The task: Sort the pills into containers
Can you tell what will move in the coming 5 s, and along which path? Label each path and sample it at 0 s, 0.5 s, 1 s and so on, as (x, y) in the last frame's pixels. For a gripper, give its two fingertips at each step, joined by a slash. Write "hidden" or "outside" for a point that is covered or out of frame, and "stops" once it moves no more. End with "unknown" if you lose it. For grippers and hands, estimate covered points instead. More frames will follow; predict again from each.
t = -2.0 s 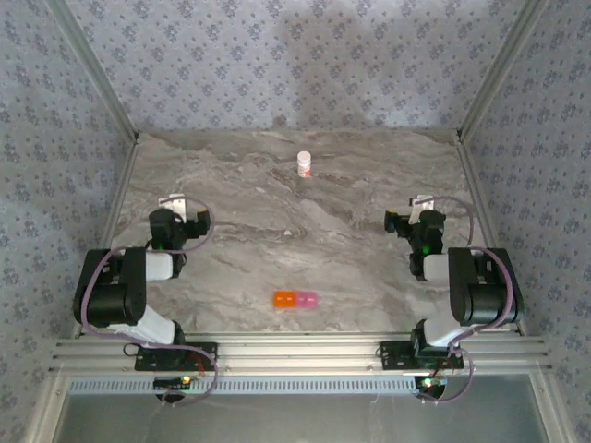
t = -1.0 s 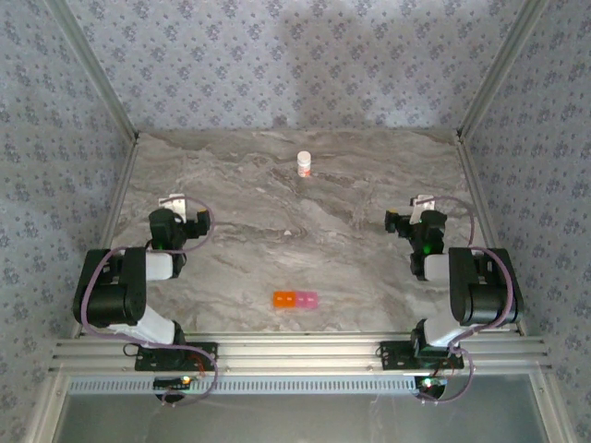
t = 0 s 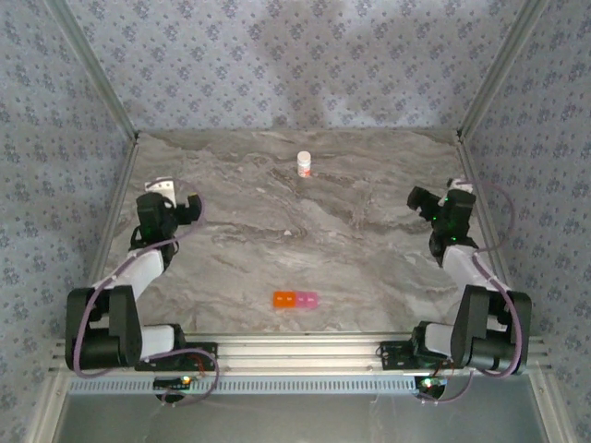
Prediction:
orange and pink pill organizer: (295, 299) (295, 299) (295, 299) (295, 299) (295, 299) (295, 299) (298, 287) (300, 282) stops
robot's left gripper: (162, 198)/(194, 195) (176, 195)/(208, 187) (193, 214)/(223, 204) (199, 215)/(229, 205) (201, 215)/(230, 205) (202, 214)/(231, 203) (203, 214)/(231, 203) (208, 216)/(235, 205) (219, 222)/(243, 207) (220, 228)/(242, 211) (225, 232)/(247, 214)
robot's right gripper: (418, 191)/(447, 204) (357, 203)/(382, 208) (303, 275)/(325, 258) (297, 302)/(315, 274) (295, 312)/(311, 282) (294, 307)/(310, 278) (296, 290)/(315, 264) (293, 278)/(315, 257) (302, 287)/(320, 273) (302, 296)/(318, 281) (305, 294)/(316, 282)

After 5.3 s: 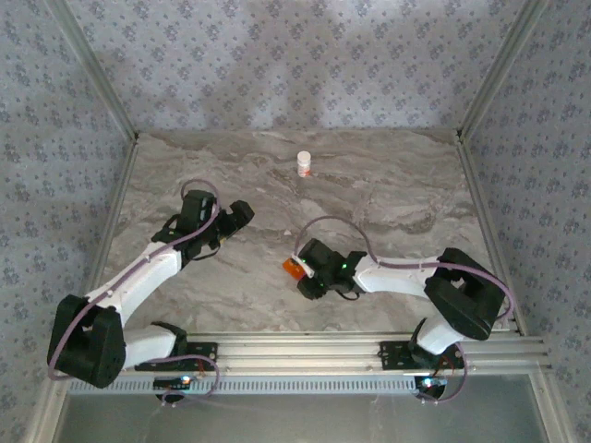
orange and pink pill organizer: (301, 276) (297, 240) (293, 235) (289, 230) (287, 229) (288, 231) (288, 233) (293, 247) (293, 255) (295, 255) (304, 248)
robot's left gripper: (227, 231)/(249, 213) (250, 225)/(268, 208) (266, 218)/(281, 199) (269, 215)/(283, 196) (272, 217)/(286, 198) (274, 216)/(288, 197) (277, 210)/(292, 192) (250, 210)/(269, 192) (249, 214)/(269, 196) (249, 214)/(269, 197) (248, 217)/(269, 201)
robot's right gripper: (304, 286)/(313, 278) (297, 251)/(307, 246) (286, 238)/(296, 233) (284, 240)/(294, 235) (284, 241)/(294, 236) (284, 241)/(294, 236) (285, 245)/(295, 240) (293, 259)/(302, 254) (290, 271)/(305, 259) (301, 269)/(319, 256) (319, 254)/(340, 247)

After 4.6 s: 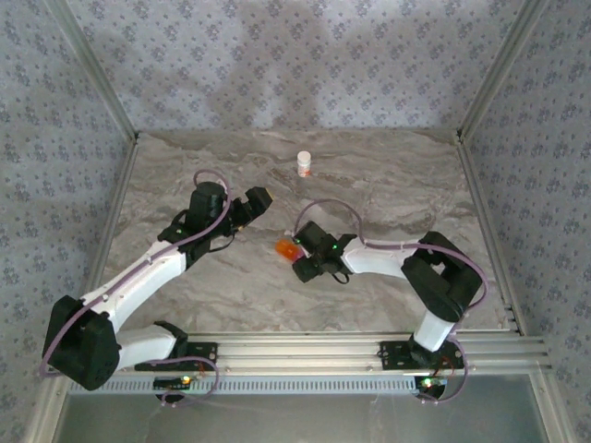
orange and pink pill organizer: (296, 255) (307, 245) (309, 244) (309, 244) (309, 242) (309, 241) (308, 240) (308, 238) stops
robot's left gripper: (249, 214)/(269, 197) (247, 218)/(269, 202) (245, 223)/(271, 211) (250, 236)/(280, 235) (263, 244)/(293, 253) (266, 241)/(295, 253) (261, 229)/(290, 239) (261, 219)/(290, 229) (256, 216)/(286, 225) (255, 209)/(286, 217) (248, 222)/(278, 230)
robot's right gripper: (302, 268)/(321, 256) (321, 253)/(342, 246) (326, 244)/(350, 240) (317, 239)/(340, 237) (315, 238)/(338, 236) (315, 237)/(337, 236) (314, 237)/(337, 235) stops

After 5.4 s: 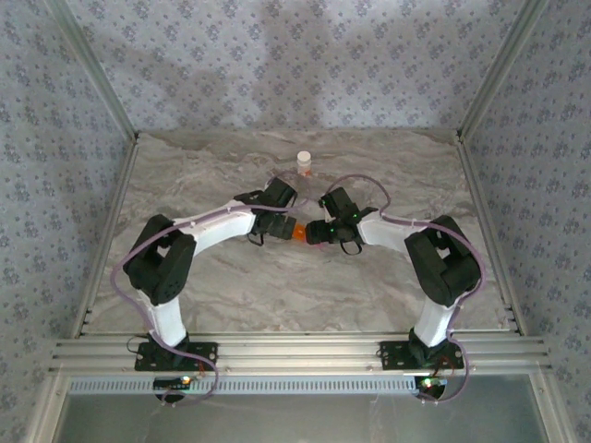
orange and pink pill organizer: (306, 235) (305, 234) (305, 234) (305, 234) (304, 239) (304, 239) (304, 239) (304, 240) (309, 242) (318, 245) (323, 246)
robot's left gripper: (255, 219)/(284, 227) (262, 208)/(291, 216) (262, 209)/(290, 217) (261, 206)/(291, 213) (262, 213)/(292, 218) (274, 216)/(302, 219) (282, 220)/(310, 223) (287, 222)/(315, 225) (290, 233)/(318, 237) (301, 243)/(329, 248) (298, 239)/(328, 243)
robot's right gripper: (312, 236)/(333, 233) (309, 235)/(329, 232) (308, 235)/(329, 232) (308, 235)/(329, 232) (310, 238)/(339, 234) (340, 230)/(371, 233) (351, 244)/(380, 250) (349, 243)/(377, 251) (352, 243)/(379, 252) (357, 240)/(384, 252) (353, 235)/(379, 247)

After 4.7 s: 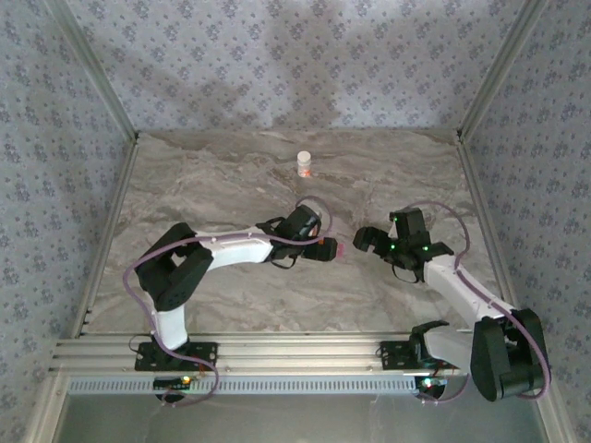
robot's left gripper: (303, 245)/(331, 249) (291, 228)/(322, 232) (245, 229)/(278, 227) (227, 232)/(259, 227) (224, 236)/(256, 230) (226, 235)/(257, 229) (226, 235)/(258, 230) (227, 236)/(258, 230) (227, 236)/(258, 231) (218, 226)/(251, 220) (203, 217)/(234, 207)
robot's right gripper: (358, 240)/(385, 252) (347, 231)/(371, 244) (327, 231)/(351, 243) (315, 226)/(339, 237) (313, 223)/(338, 234) (323, 233)/(349, 242) (319, 241)/(345, 250) (314, 236)/(339, 245) (316, 229)/(344, 236) (338, 207)/(371, 210) (334, 186)/(366, 189)

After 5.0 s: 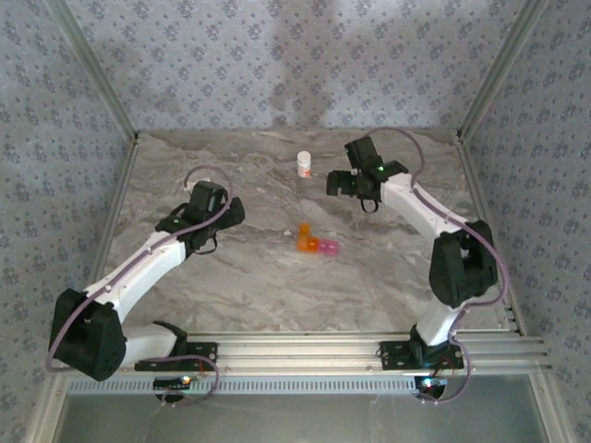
white pill bottle: (304, 164) (304, 164) (304, 164) (304, 164) (304, 165) (307, 167) (316, 172) (325, 176) (327, 180) (317, 182) (311, 186)
robot's left gripper: (203, 217)/(234, 207) (203, 217)/(233, 206) (209, 218)/(238, 207) (214, 219)/(242, 208) (215, 218)/(244, 207) (220, 214)/(248, 206) (227, 194)/(258, 197) (245, 194)/(272, 203) (289, 191)/(308, 211) (303, 180)/(317, 201) (307, 179)/(318, 197)
robot's right gripper: (335, 187)/(366, 190) (307, 163)/(336, 163) (294, 153)/(322, 150) (296, 158)/(316, 156) (298, 161)/(310, 160) (303, 159)/(315, 158) (317, 158)/(329, 159) (322, 169)/(334, 170) (323, 173)/(336, 174) (310, 176)/(322, 177) (303, 182)/(314, 183)

